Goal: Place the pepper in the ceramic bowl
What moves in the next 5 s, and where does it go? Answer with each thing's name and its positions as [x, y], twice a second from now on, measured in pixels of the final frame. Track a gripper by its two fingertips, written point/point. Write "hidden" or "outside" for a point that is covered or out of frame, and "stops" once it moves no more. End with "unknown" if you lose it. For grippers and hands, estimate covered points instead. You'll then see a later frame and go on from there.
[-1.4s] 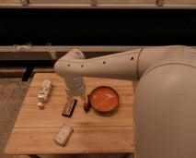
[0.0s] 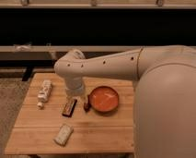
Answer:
orange ceramic bowl: [104, 99] [104, 99] [104, 99] [104, 99] [104, 99] [104, 99] [104, 99] [104, 99] [108, 96] [110, 94] [110, 94]
robot's right gripper: [69, 104]/[88, 102] [69, 104]/[88, 102] [69, 104]/[88, 102] [69, 104]/[88, 102] [74, 108]/[91, 107] [74, 111]/[91, 111] [73, 113]/[90, 113] [75, 112]/[91, 111] [82, 107]/[97, 107] [82, 105]/[98, 105] [80, 104]/[95, 103]

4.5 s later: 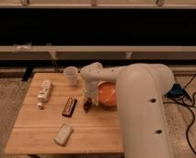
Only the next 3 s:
dark red pepper: [88, 104] [87, 104] [87, 102] [89, 97] [91, 91] [105, 85] [110, 88]
robot's right gripper: [82, 105]/[98, 105] [80, 104]/[95, 103] [82, 104]/[91, 103] [85, 100]/[86, 100] [90, 91]/[92, 91] [105, 84]/[107, 84] [105, 87]/[117, 87]

